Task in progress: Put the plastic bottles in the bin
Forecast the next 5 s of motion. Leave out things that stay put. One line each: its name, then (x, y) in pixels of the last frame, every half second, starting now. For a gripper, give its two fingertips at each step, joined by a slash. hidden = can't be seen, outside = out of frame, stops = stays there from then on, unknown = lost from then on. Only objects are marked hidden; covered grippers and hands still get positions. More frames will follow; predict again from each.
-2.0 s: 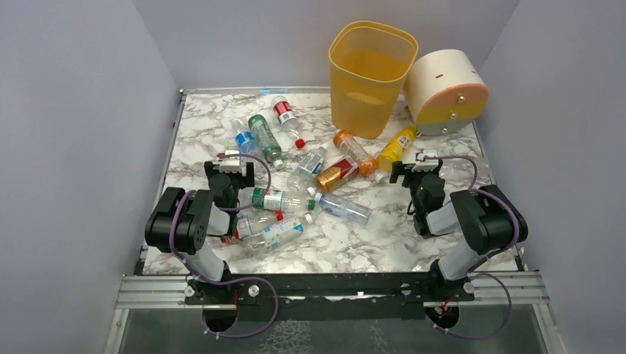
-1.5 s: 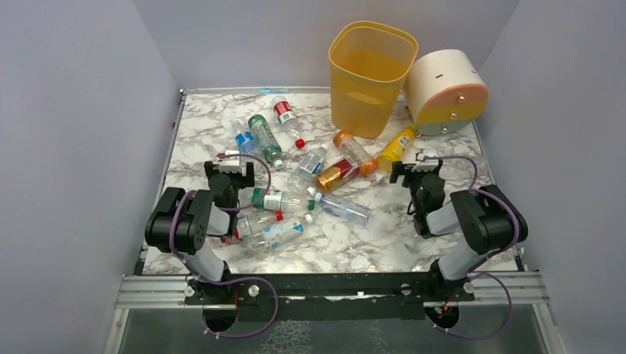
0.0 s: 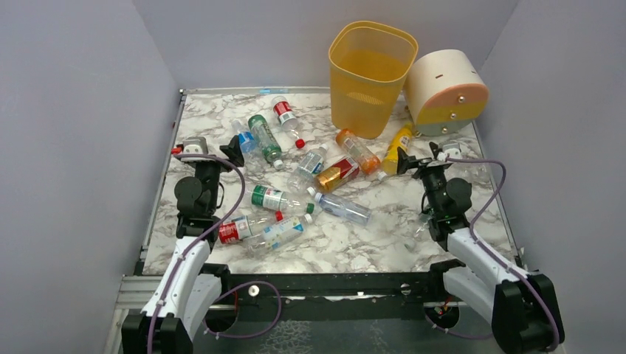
left gripper: (182, 149)/(237, 137) (206, 125)/(240, 122) (219, 130)/(250, 130) (227, 149)/(258, 153) (239, 141)/(276, 158) (275, 143)/(306, 165) (295, 137)/(320, 164) (297, 137)/(318, 166) (296, 141)/(316, 169) stops
right gripper: (399, 149)/(432, 143) (403, 127)/(437, 119) (404, 120)/(438, 111) (393, 133)/(427, 118) (388, 144)/(417, 121) (379, 163)/(398, 133) (373, 170)/(393, 141) (362, 177)/(382, 147) (346, 181)/(360, 150) (331, 191)/(337, 159) (338, 210)/(328, 181)

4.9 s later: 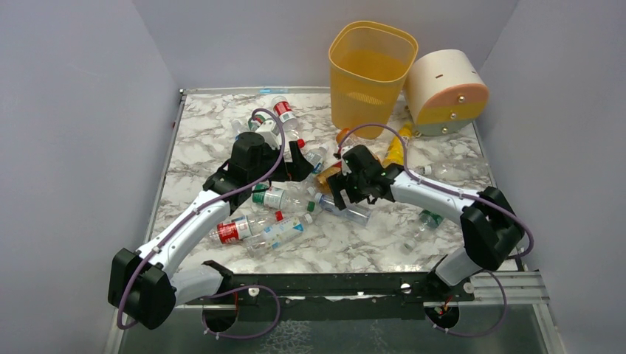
clear bottle with pale blue label: (341, 207) (341, 208) (343, 203) (347, 177) (347, 126) (365, 84) (382, 43) (376, 74) (368, 102) stops
left gripper: (292, 142)/(314, 168) (292, 142)/(314, 169) (292, 142)/(314, 169) (292, 142)/(314, 169) (290, 142)/(312, 168) (291, 140)/(313, 167) (292, 138)/(314, 166) (292, 132)/(314, 161) (290, 125)/(312, 155) (283, 122)/(308, 152) (283, 134)/(306, 163)
right gripper: (338, 208)/(330, 179) (335, 219)/(319, 193) (338, 211)/(324, 186) (342, 186)/(333, 155) (344, 141)/(342, 108) (360, 99)/(363, 68) (376, 57)/(384, 29) (375, 50)/(386, 18) (374, 65)/(392, 27) (362, 79)/(392, 49) (347, 123)/(375, 91)

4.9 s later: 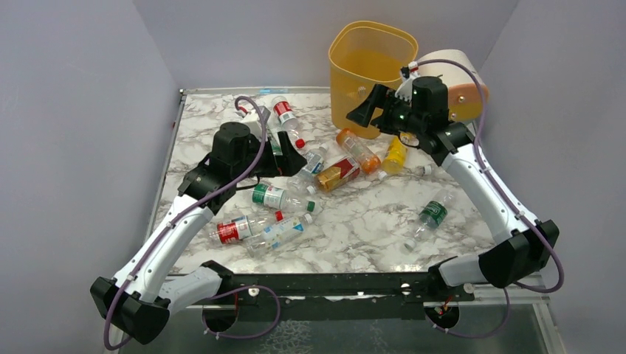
amber bottle with red label: (336, 175) (336, 175) (336, 175) (336, 175) (336, 174) (334, 173) (341, 167) (352, 138) (363, 91) (372, 51) (389, 32)
left gripper: (283, 132)/(306, 161) (282, 143)/(306, 172) (280, 150)/(304, 179) (280, 148)/(303, 178) (281, 148)/(304, 178) (279, 153)/(303, 181) (279, 155)/(303, 184) (287, 150)/(307, 180) (292, 146)/(311, 176) (291, 146)/(310, 176) (288, 147)/(307, 178)
right gripper: (347, 117)/(377, 85) (344, 149)/(366, 116) (344, 172)/(362, 140) (353, 185)/(345, 162) (351, 188)/(332, 168) (344, 186)/(324, 167) (350, 179)/(334, 163) (357, 152)/(343, 139) (361, 110)/(349, 95) (366, 75)/(356, 56) (383, 56)/(373, 35)

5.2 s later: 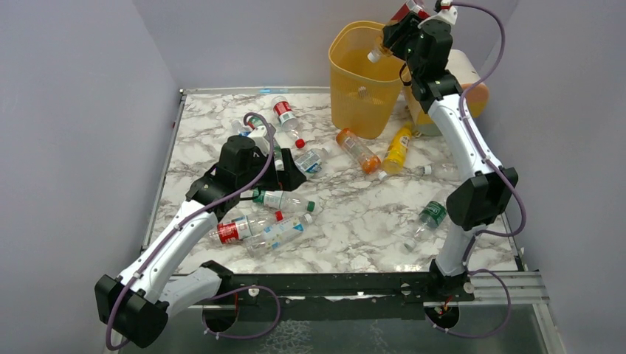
amber bottle with red label: (399, 28) (377, 78) (368, 98) stops
orange bottle: (358, 154) (358, 154) (358, 154) (358, 154) (358, 154) (358, 154) (358, 154) (352, 156) (346, 159) (348, 167) (354, 160)
left gripper: (286, 149)/(306, 179) (286, 149)/(306, 180) (286, 150)/(306, 180) (288, 150)/(308, 181) (290, 149)/(308, 180) (286, 157)/(306, 188) (283, 165)/(304, 196) (282, 170)/(304, 199) (281, 174)/(303, 203) (277, 178)/(303, 207) (276, 180)/(303, 209)
right gripper: (394, 51)/(383, 30) (378, 49)/(390, 19) (376, 56)/(400, 21) (376, 102)/(397, 70) (372, 140)/(387, 109) (354, 156)/(360, 125) (352, 158)/(352, 127) (347, 166)/(345, 136) (342, 173)/(338, 145) (343, 180)/(340, 150) (348, 175)/(350, 143)

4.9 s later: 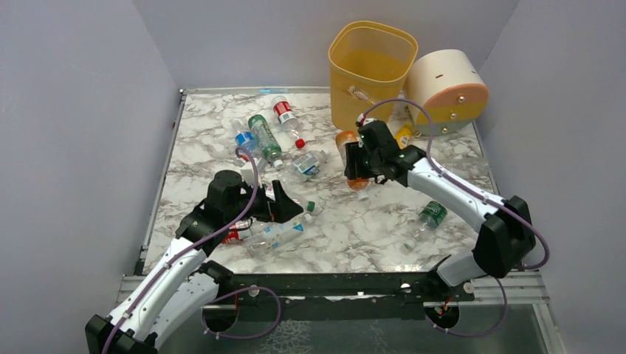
orange bottle: (353, 162) (357, 150) (343, 99) (367, 61) (390, 22) (378, 42) (368, 72) (365, 89) stops
right gripper: (347, 177)/(347, 145) (352, 167)/(362, 135) (338, 119)/(358, 88) (359, 80)/(382, 50) (381, 40)/(407, 13) (373, 40)/(399, 14) (368, 47)/(394, 20) (358, 66)/(389, 40) (350, 122)/(375, 93) (339, 164)/(362, 133) (338, 175)/(348, 143)

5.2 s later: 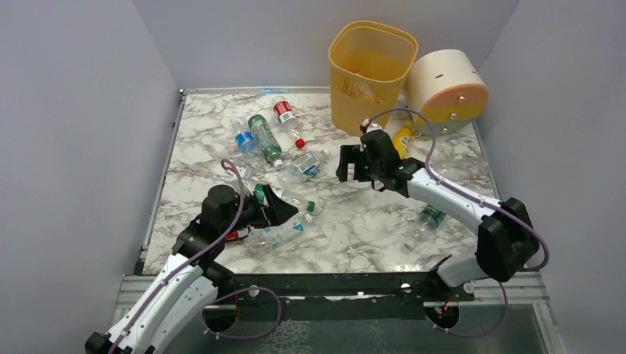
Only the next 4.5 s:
yellow bottle: (397, 150) (397, 150) (397, 150) (397, 150) (397, 150) (388, 156) (376, 164) (361, 162) (340, 116) (348, 52)
left gripper: (266, 185)/(298, 210) (269, 183)/(300, 209) (279, 181)/(303, 209) (289, 183)/(309, 212) stops
right gripper: (338, 179)/(342, 147) (374, 162)/(382, 131) (381, 159)/(391, 130) (378, 161)/(387, 133) (379, 161)/(388, 134) (373, 170)/(385, 141) (365, 180)/(381, 151) (355, 183)/(376, 152) (337, 146)/(367, 115) (339, 83)/(370, 55)

